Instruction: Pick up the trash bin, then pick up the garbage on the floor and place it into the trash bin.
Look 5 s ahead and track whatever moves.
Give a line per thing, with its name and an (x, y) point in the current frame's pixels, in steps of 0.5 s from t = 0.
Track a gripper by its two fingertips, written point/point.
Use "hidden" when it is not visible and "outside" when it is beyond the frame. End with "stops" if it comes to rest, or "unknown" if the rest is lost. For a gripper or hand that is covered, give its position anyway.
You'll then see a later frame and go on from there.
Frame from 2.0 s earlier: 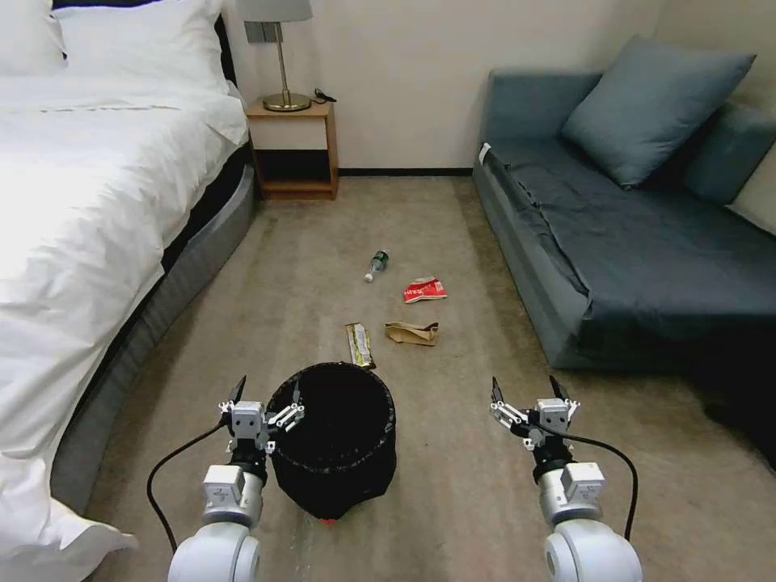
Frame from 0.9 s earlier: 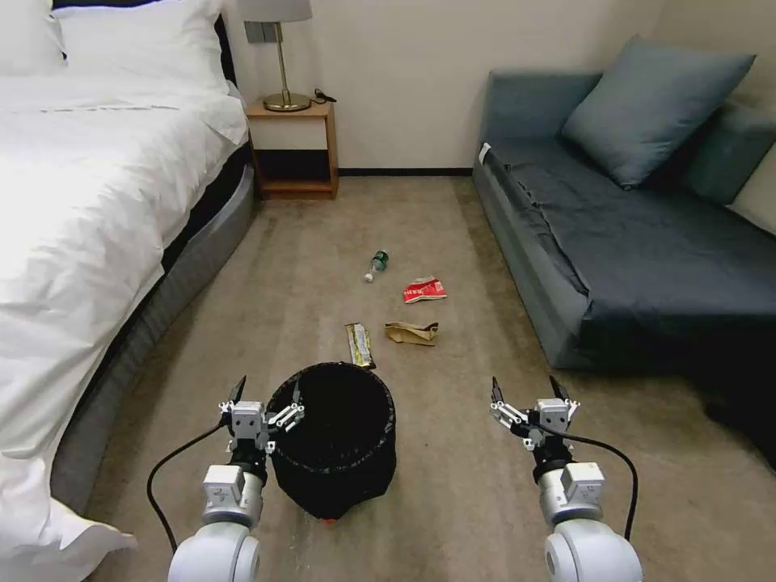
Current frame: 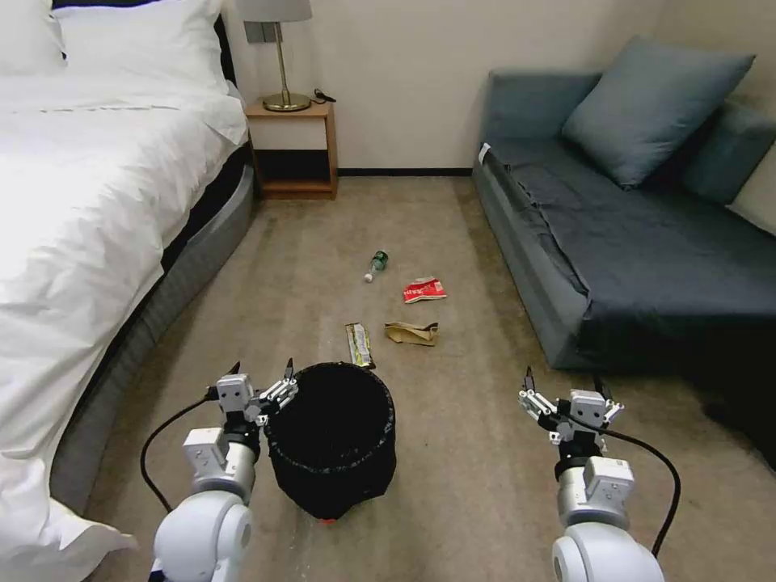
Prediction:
black trash bin: (331, 439) (331, 439) (331, 439) (331, 439) (333, 439) (335, 440) (315, 412) (269, 408) (252, 408) (250, 407) (246, 405)
crumpled brown paper bag: (412, 333) (412, 333) (412, 333) (412, 333) (413, 333) (413, 333) (412, 333) (412, 333) (412, 335) (412, 342) (415, 364)
yellow and silver wrapper: (360, 346) (360, 346) (360, 346) (360, 346) (361, 347) (361, 347) (360, 346) (360, 346) (360, 347) (359, 355) (358, 379)
red and white wrapper: (424, 290) (424, 290) (424, 290) (424, 290) (427, 291) (427, 291) (424, 290) (424, 290) (424, 291) (424, 297) (428, 314)
plastic bottle with green label: (377, 266) (377, 266) (377, 266) (377, 266) (380, 267) (380, 267) (377, 266) (377, 266) (377, 266) (376, 270) (377, 284)
robot's left gripper: (237, 371)/(291, 366) (223, 422)/(275, 406) (249, 422)/(296, 406) (257, 431)/(299, 415) (277, 427)/(296, 419) (285, 427)/(287, 426) (262, 397)/(264, 396) (203, 393)/(206, 392) (188, 396)/(190, 395) stops
robot's right gripper: (594, 381)/(529, 373) (582, 381)/(520, 375) (586, 379)/(523, 373) (585, 376)/(522, 369) (586, 375)/(523, 368) (588, 376)/(524, 369) (594, 365)/(531, 356) (588, 357)/(526, 350) (571, 357)/(510, 354) (566, 357)/(506, 355) (563, 356)/(503, 355)

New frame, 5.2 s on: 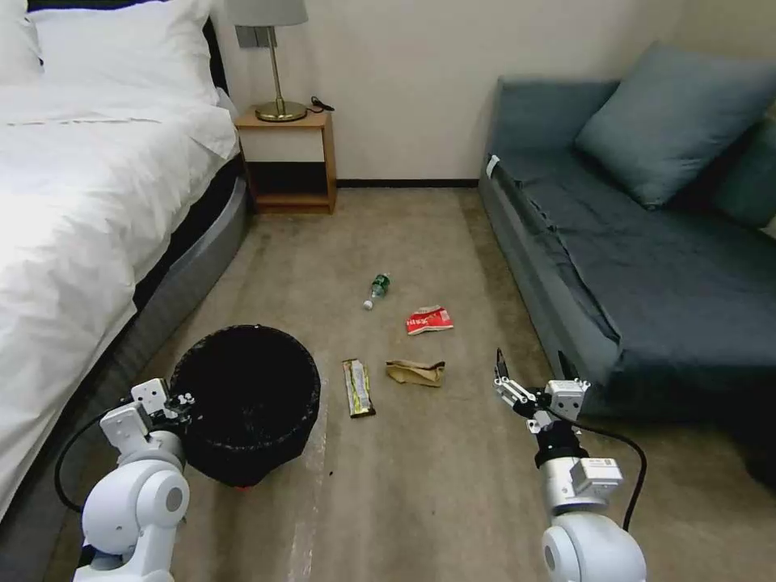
black trash bin: (245, 404) (241, 403) (237, 400) (228, 395) (216, 394) (221, 398) (220, 405) (212, 407) stops
crumpled brown paper bag: (416, 373) (417, 410) (419, 437) (421, 455) (421, 458) (421, 461) (421, 461) (421, 461) (420, 460) (421, 457) (409, 378)
yellow and silver wrapper: (358, 388) (355, 426) (352, 457) (352, 475) (351, 480) stops
red and white wrapper: (429, 320) (432, 348) (434, 369) (435, 382) stops
plastic bottle with green label: (377, 290) (377, 313) (375, 331) (375, 341) stops
robot's left gripper: (182, 392)/(184, 391) (179, 392)/(181, 391) (177, 391)/(179, 390) (164, 385)/(166, 384) (149, 385)/(151, 384) (157, 388)/(159, 387) (153, 397)/(155, 395) stops
robot's right gripper: (560, 356)/(500, 355) (556, 358)/(496, 357) (551, 357)/(493, 357) (534, 360)/(478, 366) (520, 363)/(467, 371) (466, 382)/(429, 410) (440, 417)/(422, 457) (440, 438)/(428, 479) (437, 447)/(430, 469) (435, 458)/(435, 458) (421, 385)/(421, 385)

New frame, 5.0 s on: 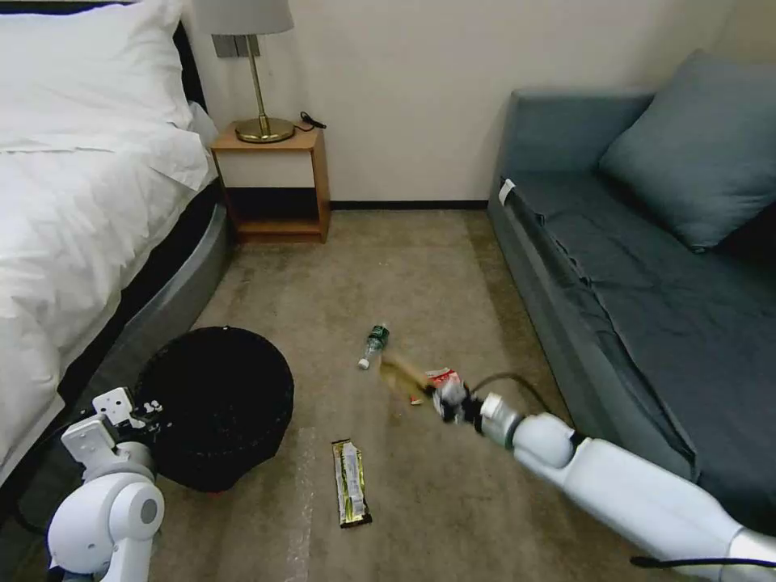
black trash bin: (215, 409) (221, 409) (228, 409) (235, 410) (230, 411) (224, 412) (220, 412) stops
crumpled brown paper bag: (409, 378) (348, 394) (287, 411) (227, 427) stops
yellow and silver wrapper: (350, 483) (350, 483) (350, 483) (350, 483) (350, 483) (350, 483) (350, 483) (350, 483) (350, 483) (366, 462) (392, 429)
robot's left gripper: (148, 400)/(150, 399) (165, 401)/(167, 400) (169, 400)/(171, 399) (171, 399)/(173, 398) (161, 399)/(163, 398) (158, 402)/(160, 401) (151, 404)/(154, 403) stops
robot's right gripper: (421, 385)/(421, 385) (297, 345)/(297, 345) (241, 394)/(238, 398) (252, 374)/(229, 402) (389, 305)/(346, 328) (411, 418)/(371, 442) (373, 475)/(334, 505) (368, 487)/(331, 518) (371, 486)/(338, 512) (369, 492)/(351, 508) (360, 497)/(360, 497)

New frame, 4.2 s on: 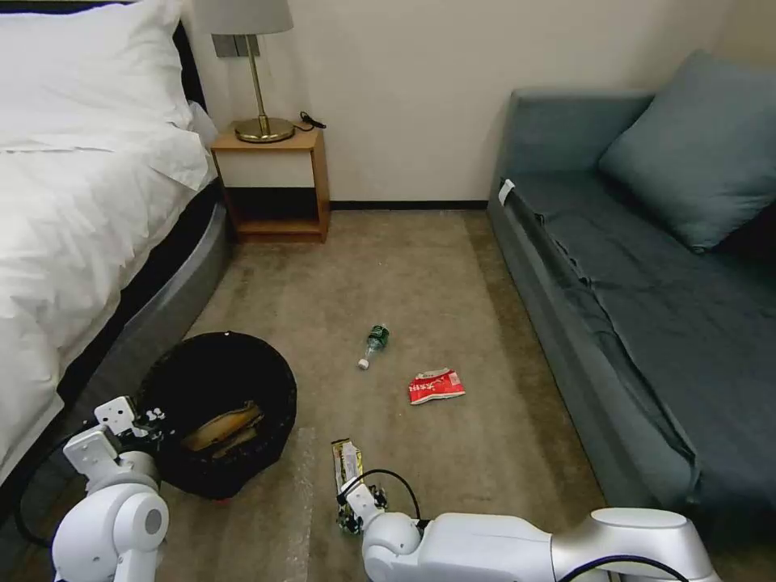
black trash bin: (217, 413) (217, 413) (216, 413) (216, 412) (232, 412) (241, 410) (240, 409) (239, 401) (235, 393) stops
crumpled brown paper bag: (223, 429) (222, 429) (221, 428) (221, 428) (235, 428) (246, 426) (244, 424) (243, 414) (241, 406) (237, 408) (235, 410)
yellow and silver wrapper: (350, 483) (376, 449) (402, 415) (428, 382) (276, 327) (224, 382) hidden hidden hidden hidden hidden
red and white wrapper: (435, 387) (435, 387) (435, 387) (435, 387) (435, 387) (435, 387) (435, 387) (435, 387) (435, 387) (435, 392) (439, 419)
plastic bottle with green label: (375, 344) (375, 344) (375, 344) (375, 344) (375, 344) (375, 344) (375, 344) (375, 344) (375, 344) (375, 349) (374, 371)
robot's left gripper: (151, 407)/(153, 406) (153, 408)/(154, 407) (154, 408)/(156, 407) (149, 405)/(151, 404) (167, 403)/(169, 402) (177, 399)/(179, 398) (178, 398)/(180, 397) (180, 387)/(181, 386) (169, 385)/(171, 384) stops
robot's right gripper: (373, 488)/(344, 512) (366, 495)/(355, 504) (361, 494)/(361, 494) (434, 405)/(434, 406) (288, 353)/(288, 353) (244, 409)/(240, 412) (273, 376)/(240, 400) (458, 240)/(399, 257) (570, 312)/(497, 318) (562, 343)/(491, 342) (557, 345)/(487, 344)

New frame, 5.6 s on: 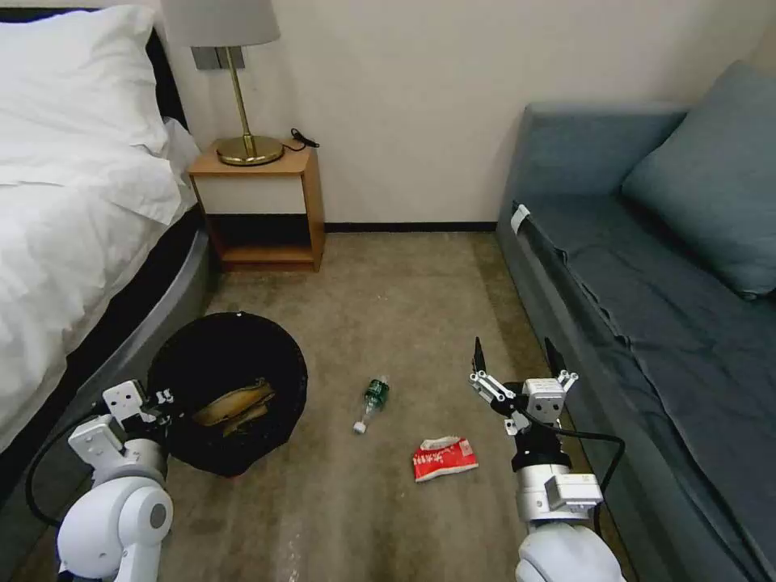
black trash bin: (227, 393) (219, 394) (225, 395) (230, 396) (231, 397) (228, 396) (229, 394) (233, 394) (239, 394) stops
red and white wrapper: (444, 458) (446, 481) (446, 481) (446, 481) (446, 481) (443, 479) (444, 470) (400, 391) (243, 345) (213, 374) (218, 393)
plastic bottle with green label: (372, 404) (372, 421) stops
robot's left gripper: (161, 384)/(163, 384) (153, 387)/(155, 386) (164, 387)/(166, 386) (170, 390)/(171, 389) (171, 391)/(173, 390) (165, 390)/(166, 389) (166, 388)/(168, 387) (170, 387)/(172, 386) (176, 389)/(178, 388) (179, 385)/(180, 384) (185, 383)/(187, 382)
robot's right gripper: (546, 343)/(479, 344) (515, 337)/(456, 357) (466, 375)/(448, 421) (440, 427)/(441, 473) (446, 437)/(449, 481) (445, 451)/(447, 480) (448, 457)/(448, 463) (421, 411)/(421, 411) (271, 312)/(271, 312) (215, 382)/(215, 382) (242, 360)/(232, 377)

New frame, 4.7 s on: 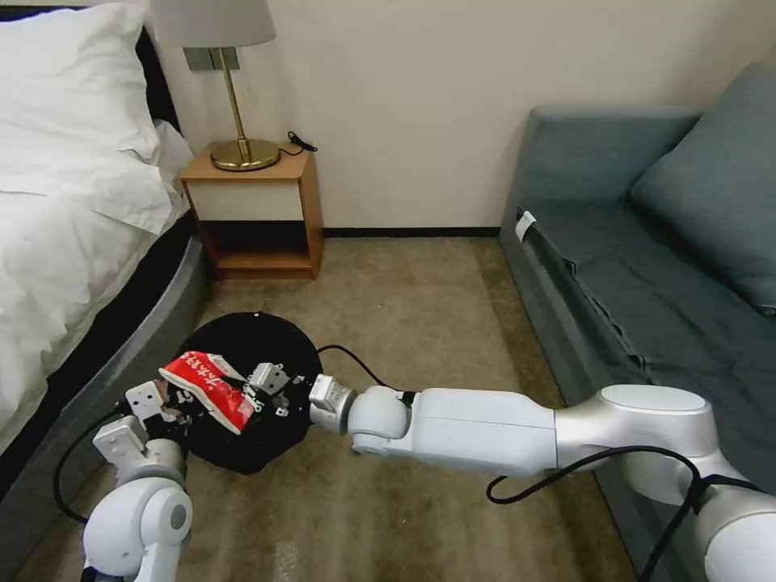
black trash bin: (246, 392) (240, 392) (234, 393) (228, 395) (225, 399) (222, 401) (218, 401) (215, 400) (215, 400) (215, 399) (228, 398)
crumpled brown paper bag: hidden hidden (236, 406) (233, 409) (229, 412) (226, 415) (223, 415) (219, 413) (220, 413) (221, 412) (232, 412)
red and white wrapper: (211, 389) (223, 396) (235, 402) (236, 407) (233, 410) (230, 413) (227, 414) (223, 412) (223, 412) (224, 410) (236, 409)
plastic bottle with green label: (372, 421) (372, 421) (372, 421) (372, 421) hidden hidden (372, 419) (370, 415) (375, 403) (392, 341) (291, 272)
robot's left gripper: (182, 383)/(184, 382) (185, 382)/(187, 381) (171, 384)/(173, 383) (161, 386)/(163, 386) (161, 390)/(163, 390) (155, 394)/(157, 393) (150, 394)/(152, 393) (146, 393)/(148, 392) (147, 393)/(149, 393) (148, 392)/(150, 391) (161, 391)/(163, 390)
robot's right gripper: (228, 378)/(228, 378) (243, 352)/(226, 380) (313, 244)/(269, 279) (414, 305)/(370, 313) (400, 397)/(357, 402) (391, 416)/(352, 423) (381, 421)/(346, 430) (379, 428)/(364, 433) (384, 428)/(377, 431) (397, 352)/(389, 354) (296, 285)/(285, 286)

